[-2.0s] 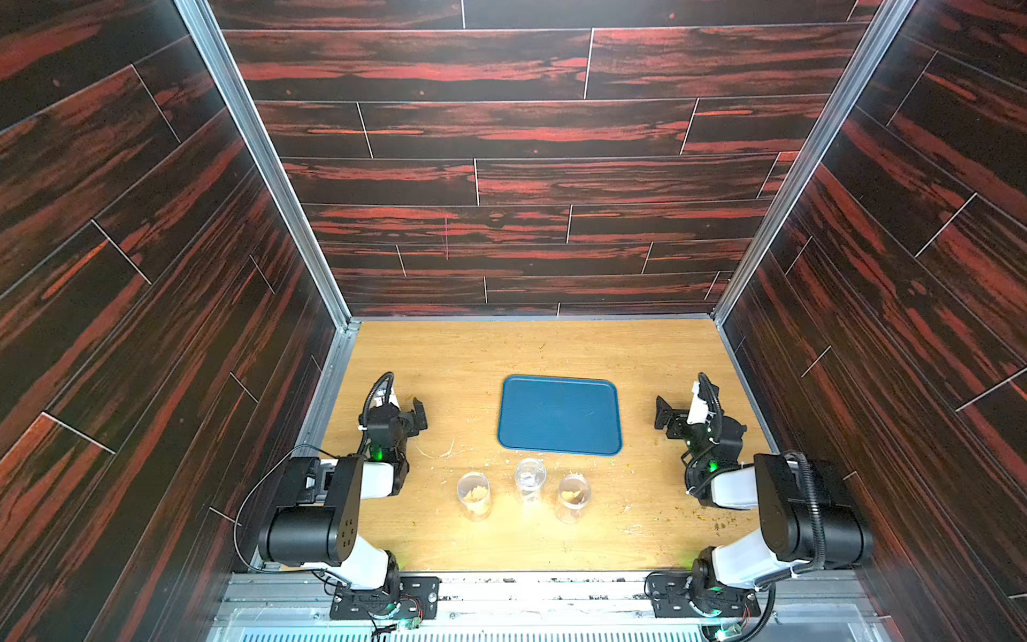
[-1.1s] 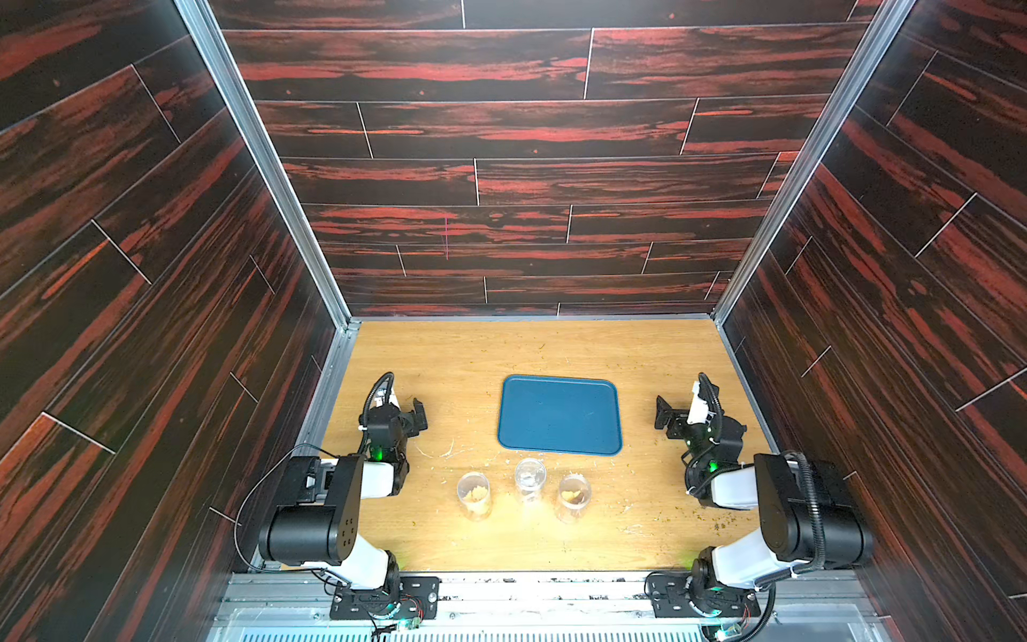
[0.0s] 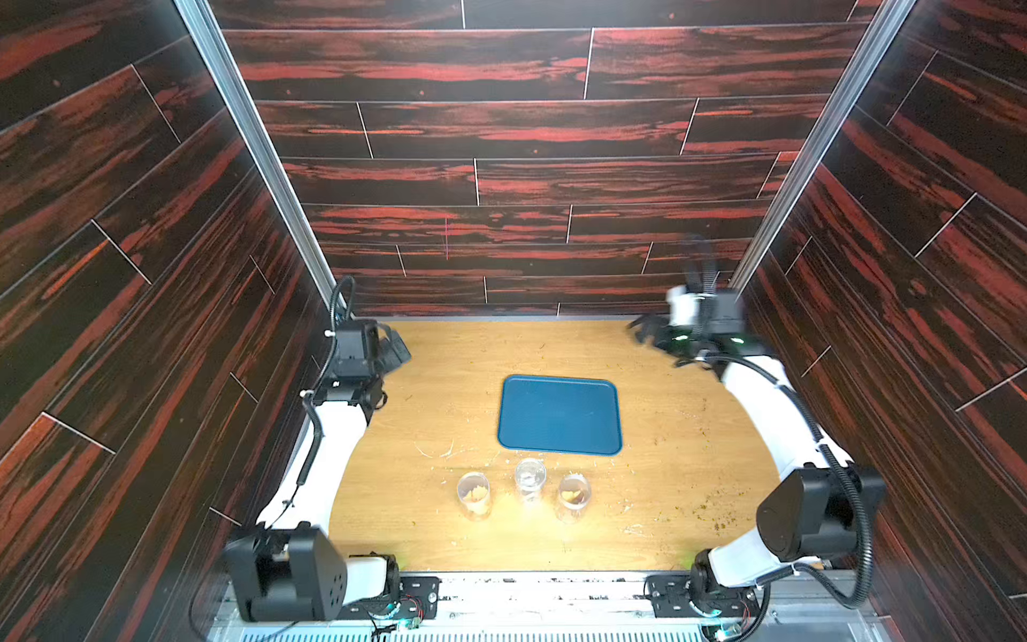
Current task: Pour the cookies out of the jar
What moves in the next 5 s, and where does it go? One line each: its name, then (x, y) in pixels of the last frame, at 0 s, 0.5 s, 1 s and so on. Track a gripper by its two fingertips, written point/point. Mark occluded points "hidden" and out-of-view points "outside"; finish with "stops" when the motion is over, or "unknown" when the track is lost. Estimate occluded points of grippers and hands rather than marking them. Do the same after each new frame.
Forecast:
clear plastic jar: (573, 496) (573, 496) (573, 496) (573, 496) (576, 496) (585, 490) (583, 422) (544, 410) (537, 414) stops
clear round jar lid: (575, 490) (575, 490) (575, 490) (575, 490) (578, 490) (587, 484) (601, 416) (572, 403) (566, 405) stops
bright yellow cookie: (571, 496) (571, 496) (571, 496) (571, 496) hidden hidden (576, 423) (540, 408) (528, 411) stops
brown star cookie: (573, 499) (573, 499) (573, 499) (573, 499) hidden hidden (569, 429) (528, 417) (519, 422) stops
orange cookie: (576, 498) (576, 498) (576, 498) (576, 498) hidden hidden (571, 427) (530, 414) (526, 421) stops
pale flower-shaped cookie: (570, 496) (570, 496) (570, 496) (570, 496) hidden hidden (566, 426) (522, 418) (512, 421) stops
pale round cookie: (573, 494) (573, 494) (573, 494) (573, 494) hidden hidden (568, 420) (526, 404) (513, 412) hidden hidden
robot's left gripper: (357, 361)/(396, 340) (403, 400)/(443, 386) (400, 428)/(442, 422) (402, 432)/(444, 429) (403, 433)/(445, 429) (414, 434)/(454, 432) (459, 407)/(489, 414) (503, 388)/(526, 419) (517, 394)/(536, 437) (523, 407)/(537, 440) (520, 407)/(534, 440)
robot's right gripper: (628, 328)/(660, 340) (545, 438)/(583, 434) (538, 482)/(581, 474) (553, 496)/(595, 487) (559, 501)/(590, 496) (567, 498)/(597, 494) (590, 414)/(616, 423) (551, 398)/(568, 410) (538, 398)/(554, 413) stops

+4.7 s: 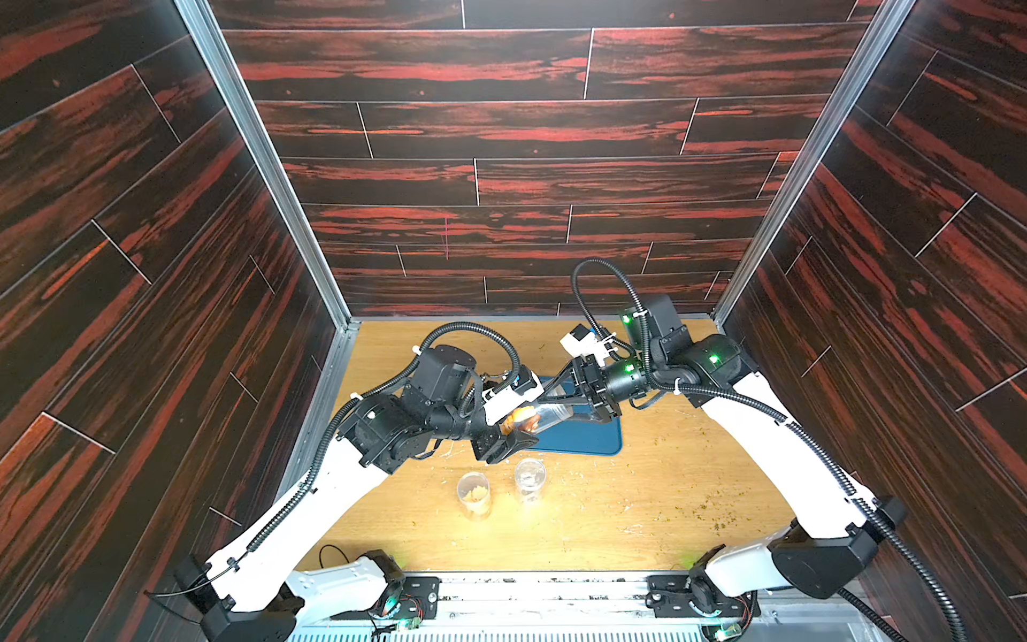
clear plastic jar: (536, 417) (533, 422) (530, 426) (529, 431) (535, 434) (541, 436) (544, 437) (543, 433) (539, 428) stops
bright yellow cookie: (525, 414) (521, 419) (518, 424) (517, 429) (523, 433) (530, 437) (533, 438) (528, 435) (524, 430) stops
brown star cookie: (518, 425) (515, 430) (511, 436) (510, 440) (514, 443) (519, 446) (522, 447) (523, 444) (520, 440) stops
orange cookie: (530, 424) (526, 429) (522, 434) (518, 439) (518, 442) (518, 446) (522, 447) (530, 444) (530, 439) stops
robot's left gripper: (523, 408)/(536, 441) (516, 409)/(530, 443) (512, 418)/(525, 453) (511, 419)/(524, 454) (515, 420)/(526, 454) (531, 427)/(540, 462) (537, 434)/(543, 470) (527, 438)/(536, 470) (521, 422)/(533, 454) stops
robot's right gripper: (539, 400)/(553, 414) (537, 399)/(554, 416) (541, 402)/(556, 417) (541, 405)/(555, 420) (544, 406)/(557, 420) (564, 426)/(570, 416) (575, 452)/(577, 414) (596, 441)/(603, 403) (567, 408)/(594, 415) (553, 413)/(577, 438) (544, 407)/(564, 428)

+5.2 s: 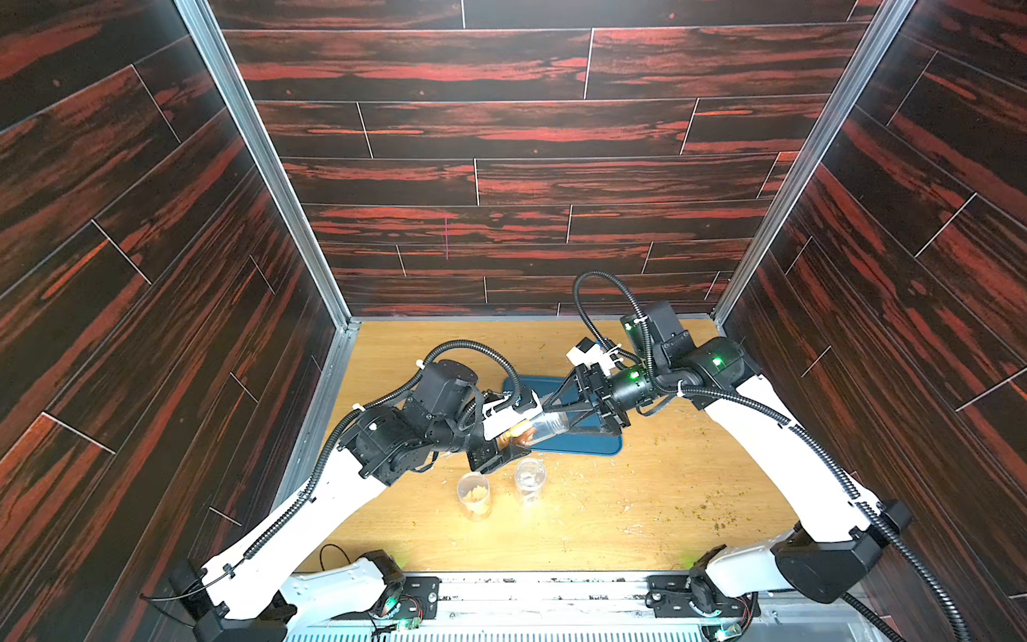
clear plastic jar: (534, 427) (537, 428) (540, 430) (544, 434) (547, 438) (536, 427) (528, 425) (524, 429) (519, 432) (515, 435) (510, 440)
clear round jar lid: (557, 419) (560, 420) (563, 422) (573, 423) (586, 424) (616, 385) (645, 401) (652, 427) (659, 453) (666, 478) (666, 478)
bright yellow cookie: (520, 429) (523, 431) (526, 434) (528, 439) (531, 443) (523, 432) (513, 432) (509, 436) (505, 440) (501, 445) (496, 448)
brown star cookie: (517, 437) (519, 439) (521, 441) (524, 445) (528, 449) (518, 438) (509, 438) (504, 442) (500, 446) (496, 449) (491, 453)
orange cookie: (525, 437) (528, 439) (531, 442) (528, 445) (525, 448) (530, 440) (522, 438) (517, 442) (512, 447) (507, 451) (502, 454)
robot's left gripper: (518, 419)/(529, 453) (518, 419)/(529, 453) (521, 422)/(532, 456) (538, 436)/(543, 472) (530, 437)/(538, 471) (523, 424)/(535, 457) (514, 423)/(528, 456) (506, 432)/(520, 465) (502, 436)/(517, 468) stops
robot's right gripper: (544, 409)/(564, 429) (543, 412)/(560, 430) (552, 424)/(565, 429) (575, 454)/(577, 426) (577, 445)/(583, 415) (602, 398)/(624, 386) (634, 405)/(667, 408) (652, 456)/(681, 467) (654, 465)/(681, 480) (653, 476)/(680, 492) (649, 474)/(681, 493)

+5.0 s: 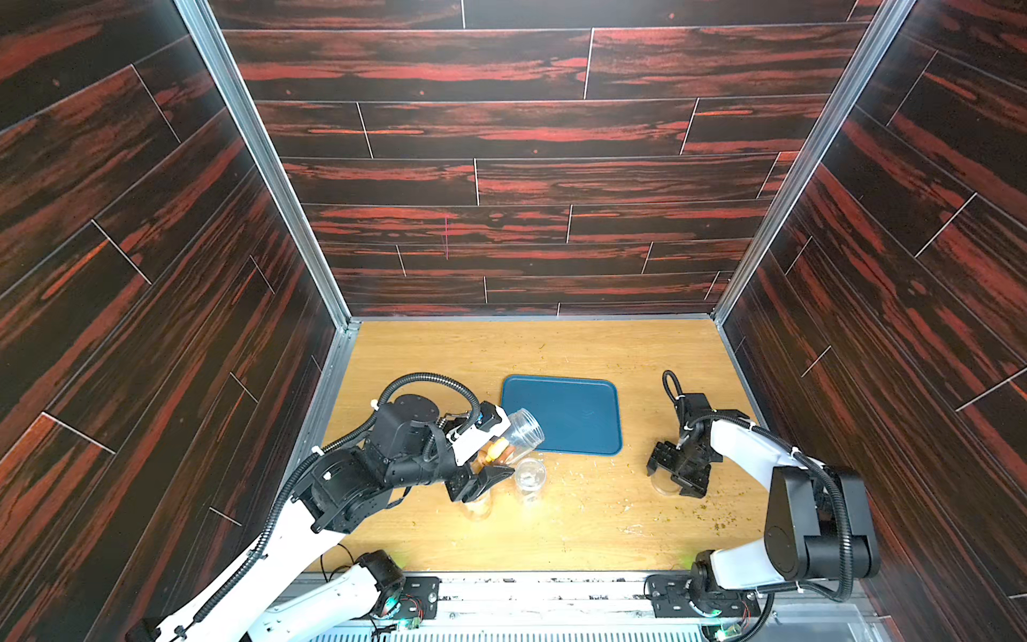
clear plastic jar: (510, 440) (518, 426) (525, 415) (525, 412) (525, 409) (529, 406) (533, 405) (536, 405) (539, 406) (541, 410) (543, 414)
bright yellow cookie: (496, 448) (505, 434) (512, 424) hidden hidden hidden hidden hidden hidden hidden (608, 417)
robot's left gripper: (497, 440)/(512, 472) (496, 437)/(514, 466) (505, 418)/(522, 445) (503, 404)/(515, 430) (500, 405)/(510, 431) (501, 401)/(511, 426) (505, 408)/(514, 434) (507, 405)/(514, 432) (508, 401)/(516, 427) (518, 407)/(526, 434) (509, 408)/(514, 435)
robot's right gripper: (649, 474)/(681, 493) (654, 434)/(684, 455) (655, 391)/(684, 409) (642, 389)/(668, 405) (639, 388)/(664, 405) (634, 401)/(658, 418) (629, 406)/(651, 423) (627, 410)/(650, 427) stops

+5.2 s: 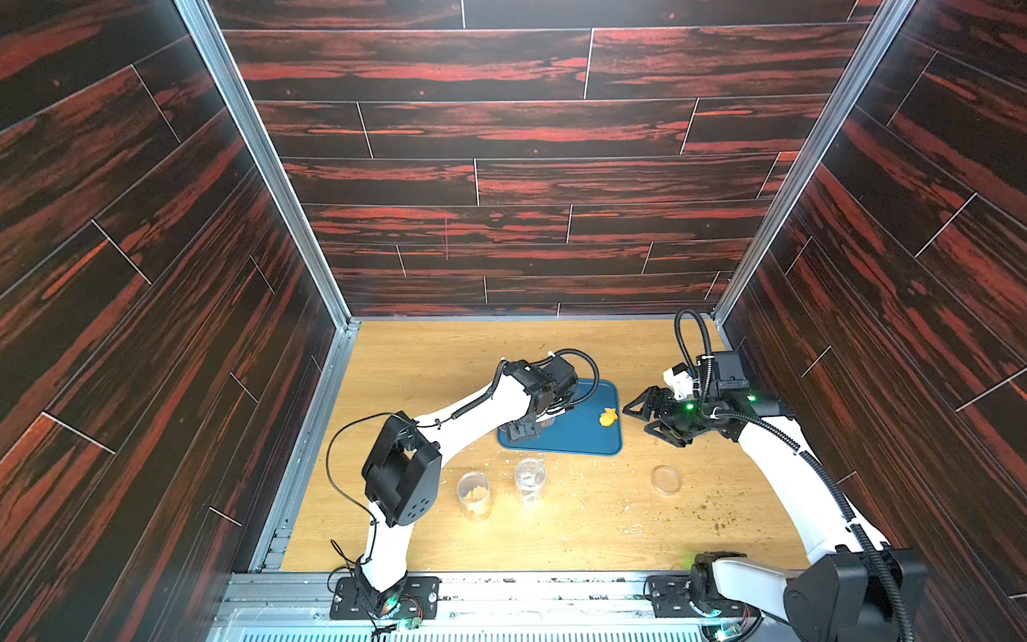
clear plastic jar: (544, 412) (545, 408) (548, 408) (548, 409) (549, 403) (553, 388) (557, 387) (558, 390) (560, 372) (557, 351) (555, 334)
robot's left gripper: (510, 406)/(516, 433) (511, 406)/(518, 433) (518, 404)/(524, 431) (520, 402)/(526, 429) (512, 407)/(520, 434) (529, 390)/(545, 411) (535, 394)/(551, 413) (537, 395)/(552, 415) (543, 380)/(562, 398) (546, 355)/(569, 367) (546, 345)/(570, 356)
robot's right gripper: (624, 410)/(645, 428) (623, 410)/(644, 428) (622, 410)/(643, 428) (622, 410)/(642, 428) (622, 411)/(642, 429) (622, 411)/(642, 429) (622, 411)/(642, 429) (621, 411)/(641, 429) (614, 399)/(630, 417) (606, 373)/(620, 386) (593, 355)/(607, 363)

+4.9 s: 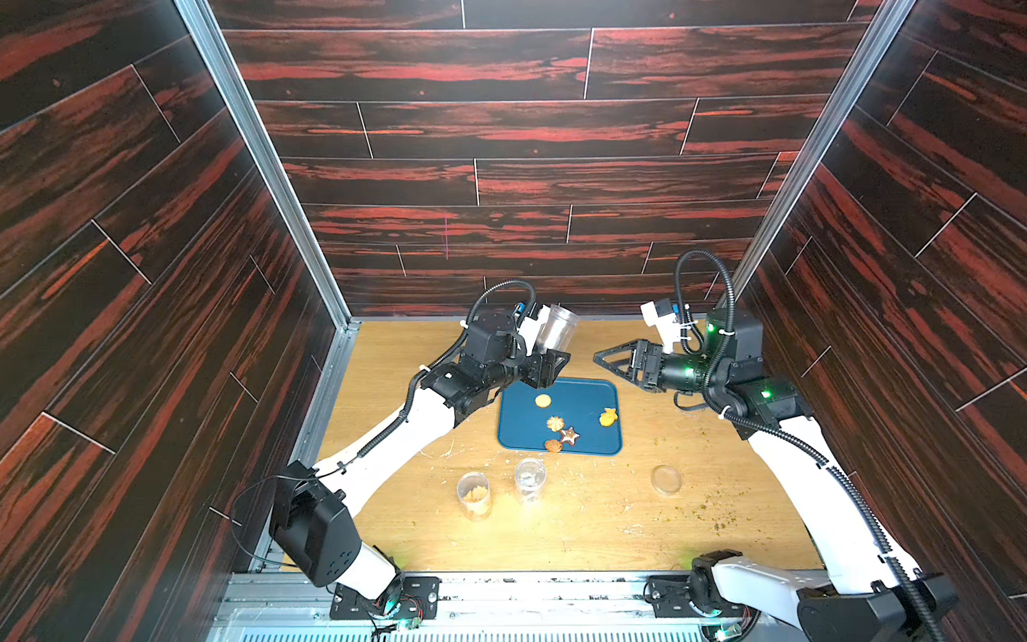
clear plastic jar: (554, 334) (561, 334) (568, 337) (576, 341) (579, 342) (581, 341) (584, 339) (595, 336) (612, 329) (625, 330) (640, 332)
robot's left gripper: (545, 346)/(569, 357) (553, 347)/(577, 359) (564, 350)/(587, 364) (572, 355)/(595, 371) (576, 355)/(598, 371) (575, 354)/(598, 371) (569, 350)/(603, 373) (558, 354)/(593, 379) (541, 361)/(578, 384) (525, 369)/(564, 387) (487, 374)/(530, 381)
robot's right gripper: (594, 357)/(609, 366) (580, 343)/(594, 347) (572, 332)/(590, 339) (569, 333)/(587, 340) (570, 333)/(585, 340) (571, 334)/(584, 340) (571, 334)/(585, 340) (586, 322)/(607, 326) (602, 315)/(630, 316) (613, 317)/(643, 317) (633, 315)/(667, 316)

